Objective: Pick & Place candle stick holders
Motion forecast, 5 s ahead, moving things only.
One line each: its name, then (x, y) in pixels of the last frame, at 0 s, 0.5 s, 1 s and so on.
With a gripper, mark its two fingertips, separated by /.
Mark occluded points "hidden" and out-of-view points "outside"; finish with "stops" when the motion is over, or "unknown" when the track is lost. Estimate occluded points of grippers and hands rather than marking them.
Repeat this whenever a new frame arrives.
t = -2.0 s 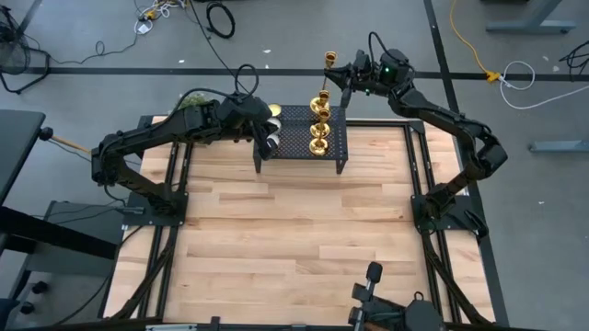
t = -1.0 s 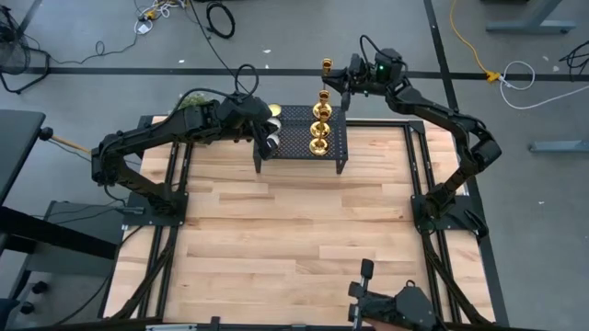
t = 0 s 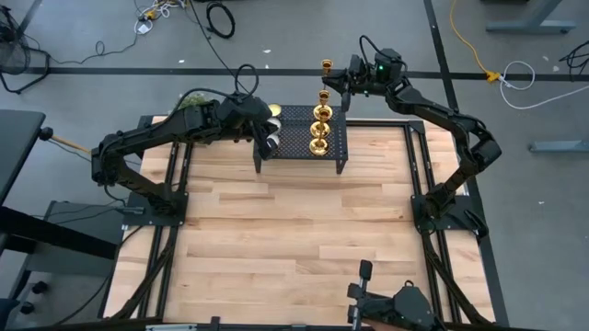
robot's right gripper: (322, 81)/(323, 80) (322, 82)/(322, 82) (321, 82)/(322, 80) (321, 83)/(323, 76) (328, 84)/(332, 75) (339, 89)/(341, 81) (344, 96)/(345, 89) (344, 101)/(345, 94) (338, 109)/(338, 107) (343, 118)/(343, 118) (339, 136)/(339, 136)

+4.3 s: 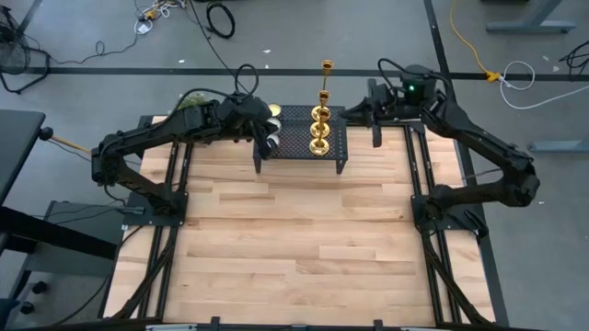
robot's right gripper: (340, 116)/(340, 116) (342, 128)/(342, 128) (335, 144)/(335, 144) (335, 153)/(335, 153) stops

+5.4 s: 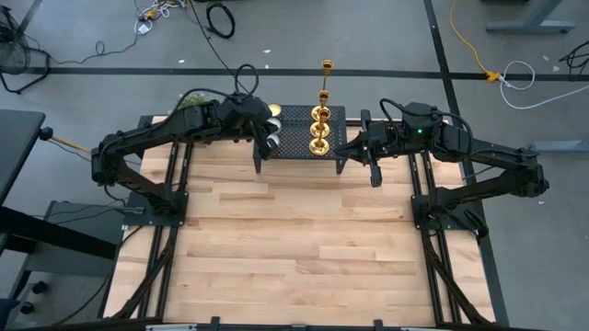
robot's right gripper: (334, 153)/(334, 152) (334, 153)/(334, 152) (333, 153)/(333, 152) (334, 173)/(334, 172) (354, 194)/(354, 193) (363, 202)/(362, 201) (366, 204)/(366, 204) (370, 204)/(370, 203) stops

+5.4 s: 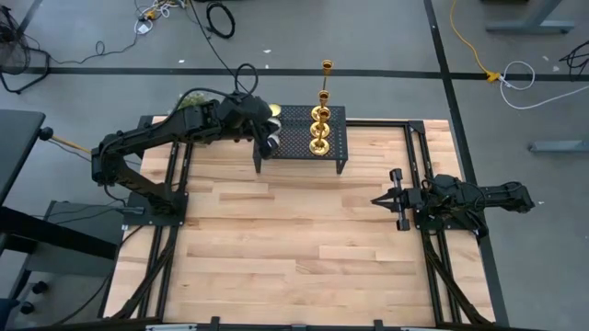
robot's left gripper: (276, 127)/(277, 128) (280, 133)/(281, 135) (274, 141)/(275, 143) (268, 172)/(268, 174) (235, 177)/(235, 180) (222, 180)/(221, 182) (215, 176)/(215, 178) (224, 183)/(223, 185) (231, 190)/(231, 191) (231, 197)/(231, 198) (231, 197)/(231, 198)

